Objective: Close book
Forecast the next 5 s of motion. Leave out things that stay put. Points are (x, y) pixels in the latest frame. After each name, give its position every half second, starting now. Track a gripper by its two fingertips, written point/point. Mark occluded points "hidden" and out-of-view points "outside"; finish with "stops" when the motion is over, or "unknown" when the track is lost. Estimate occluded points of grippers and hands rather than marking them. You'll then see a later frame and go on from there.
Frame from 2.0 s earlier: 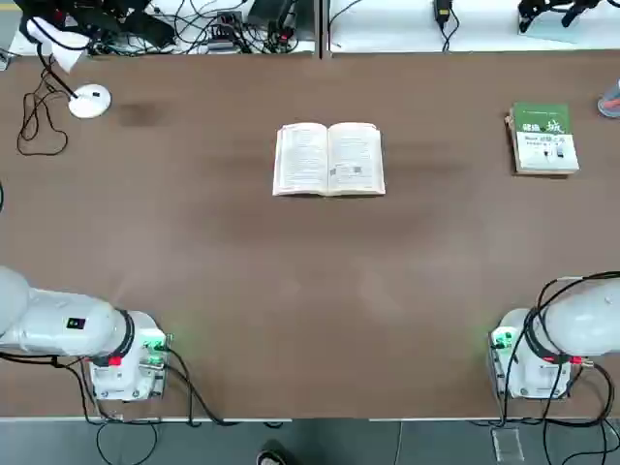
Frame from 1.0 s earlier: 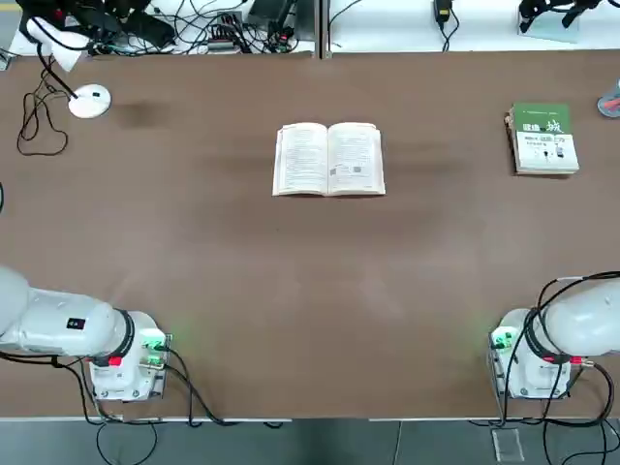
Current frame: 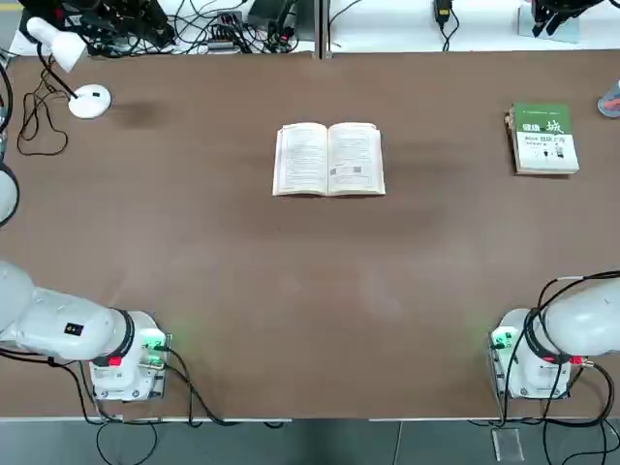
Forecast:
left gripper: (158, 32)/(119, 30) (163, 35)/(125, 32) (175, 46)/(139, 41) (190, 58)/(155, 52) (197, 65)/(163, 59) (204, 72)/(170, 66) (208, 77)/(174, 70) (214, 85)/(181, 78) (225, 97)/(192, 89) (230, 104)/(199, 96) (236, 107)/(205, 99)
right gripper: (536, 36)/(550, 34) (538, 38)/(542, 38) (515, 49)/(518, 50) (486, 65)/(489, 67) (461, 77)/(464, 79) (443, 87)/(446, 89) (419, 94)/(422, 97) (401, 106)/(404, 109) (388, 116)/(391, 119) (381, 125)/(384, 128) (378, 132)/(380, 135)

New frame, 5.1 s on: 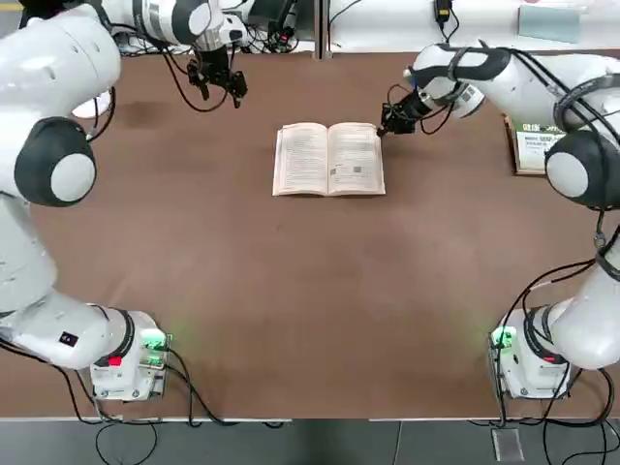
left gripper: (237, 108)/(206, 100) (241, 111)/(211, 103) (244, 113)/(214, 105) (246, 116)/(216, 108) (247, 119)/(218, 110) (250, 120)/(220, 112) (252, 121)/(222, 113) (256, 122)/(227, 113) (261, 122)/(232, 112) (269, 117)/(241, 107) (277, 112)/(253, 99)
right gripper: (378, 134)/(380, 137) (376, 142)/(378, 145) (376, 147)/(378, 149) (372, 149)/(374, 151) (369, 150)/(371, 153) (370, 152)/(372, 155) stops

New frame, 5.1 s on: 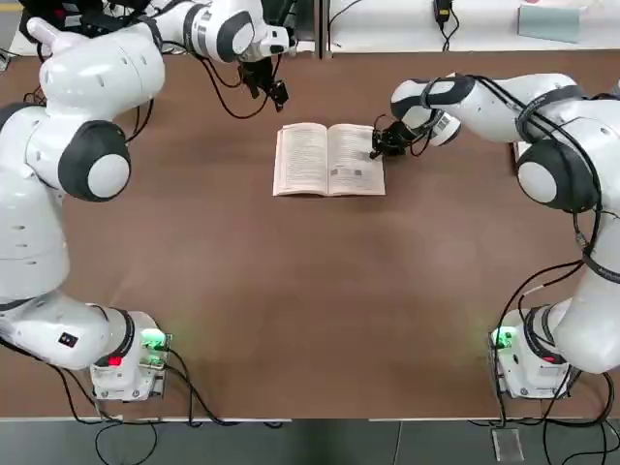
left gripper: (279, 111)/(256, 98) (282, 112)/(262, 97) (289, 117)/(272, 102) (297, 125)/(281, 110) (305, 134)/(290, 119) (309, 140)/(295, 125) (308, 139)/(295, 125) (306, 139)/(295, 125) (304, 138)/(293, 126) (300, 136)/(291, 126) (305, 134)/(294, 125)

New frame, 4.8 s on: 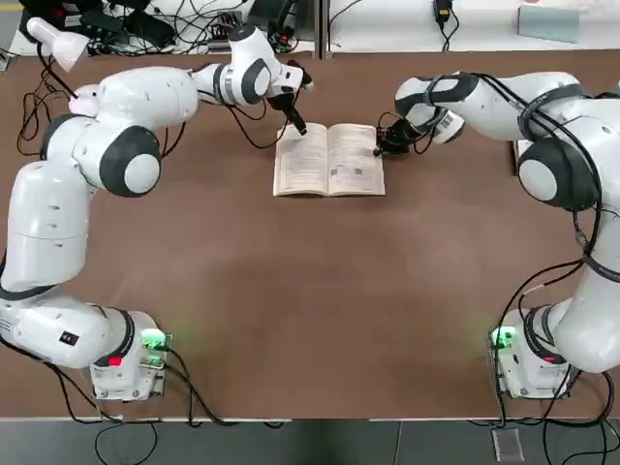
left gripper: (303, 134)/(293, 125) (307, 134)/(296, 127) (309, 136)/(298, 130) (310, 133)/(298, 129) (309, 133)/(298, 130) (309, 134)/(298, 132) (310, 135)/(299, 133) (311, 136)/(300, 135) (313, 137)/(301, 137) (315, 139)/(305, 139) (316, 139)/(310, 139)

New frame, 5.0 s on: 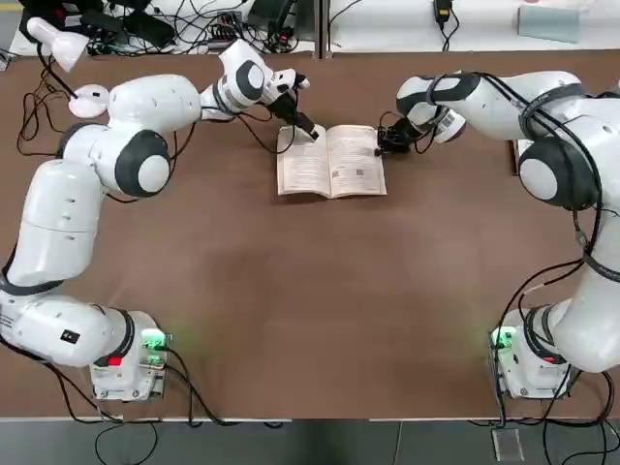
white paperback book: (330, 160) (330, 160) (330, 161) (331, 161) (334, 161) (338, 161) (342, 160) (345, 160) (345, 158) (346, 157) (350, 155)
left gripper: (316, 139)/(310, 139) (314, 138)/(309, 139) (311, 137)/(307, 138) (311, 133)/(307, 135) (312, 132)/(308, 134) (314, 131)/(310, 133) (315, 130)/(310, 133) (316, 129)/(311, 132) (316, 126)/(306, 132) stops

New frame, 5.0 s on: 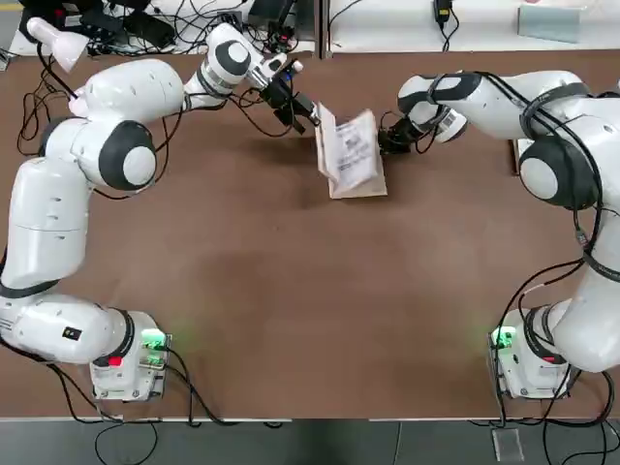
left gripper: (319, 123)/(302, 133) (318, 119)/(302, 129) (318, 116)/(301, 126) (314, 107)/(297, 117) (308, 92)/(287, 100) (298, 77)/(274, 82) (280, 60)/(253, 65) (253, 44)/(224, 49) (231, 36)/(198, 40) (205, 29)/(170, 34) (177, 25)/(141, 30)
right gripper: (376, 153)/(378, 156) (376, 153)/(378, 156) (376, 153)/(378, 156) (376, 153)/(378, 156) (375, 152)/(377, 155) (376, 143)/(378, 146) (387, 128)/(389, 131) (415, 118)/(418, 121) (445, 102)/(449, 105) (475, 90)/(479, 92) (491, 80)/(507, 77)

